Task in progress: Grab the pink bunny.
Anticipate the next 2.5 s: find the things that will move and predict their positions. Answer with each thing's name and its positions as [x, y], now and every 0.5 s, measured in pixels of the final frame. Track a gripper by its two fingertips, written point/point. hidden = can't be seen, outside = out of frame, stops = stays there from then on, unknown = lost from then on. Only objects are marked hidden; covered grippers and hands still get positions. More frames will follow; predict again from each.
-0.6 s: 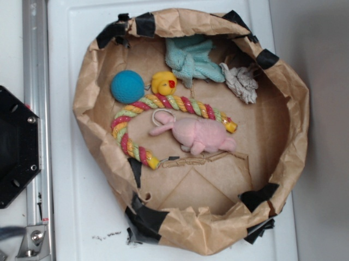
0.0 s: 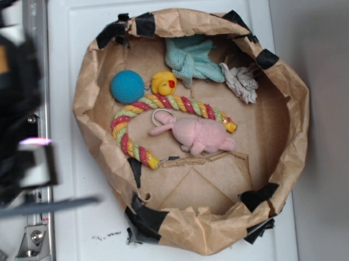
pink plush bunny: [197, 134] [197, 134] [202, 134] [204, 128] [191, 116] [177, 107]
black robot gripper: outside [157, 75]/[154, 136] [193, 92]/[191, 147] [216, 109]/[214, 141] [210, 100]/[208, 132] [202, 87]/[199, 125]

